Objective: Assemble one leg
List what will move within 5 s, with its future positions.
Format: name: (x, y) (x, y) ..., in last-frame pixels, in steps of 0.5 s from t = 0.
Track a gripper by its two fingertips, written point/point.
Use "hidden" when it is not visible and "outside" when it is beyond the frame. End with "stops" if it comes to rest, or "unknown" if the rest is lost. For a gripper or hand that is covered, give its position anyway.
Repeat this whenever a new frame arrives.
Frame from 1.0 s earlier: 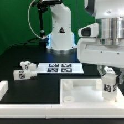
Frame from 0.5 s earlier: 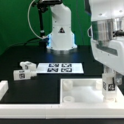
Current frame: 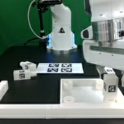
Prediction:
gripper: (107, 80)/(120, 84) (99, 81)/(123, 83) (98, 83)/(122, 82) (105, 82)/(115, 83) (107, 81)/(112, 84) (105, 80)/(116, 85) (100, 82)/(123, 85) (101, 82)/(121, 83) (106, 82)/(117, 83) (109, 81)/(114, 85) (109, 80)/(115, 87)

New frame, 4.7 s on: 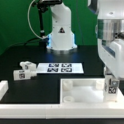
gripper: (110, 81)/(114, 85) (104, 81)/(119, 89) (100, 82)/(123, 88) (102, 86)/(117, 88) (104, 86)/(114, 88) (106, 85)/(109, 89) (107, 85)/(109, 90) (105, 83)/(120, 90) (98, 85)/(122, 88) (96, 86)/(121, 88) (103, 87)/(113, 88)

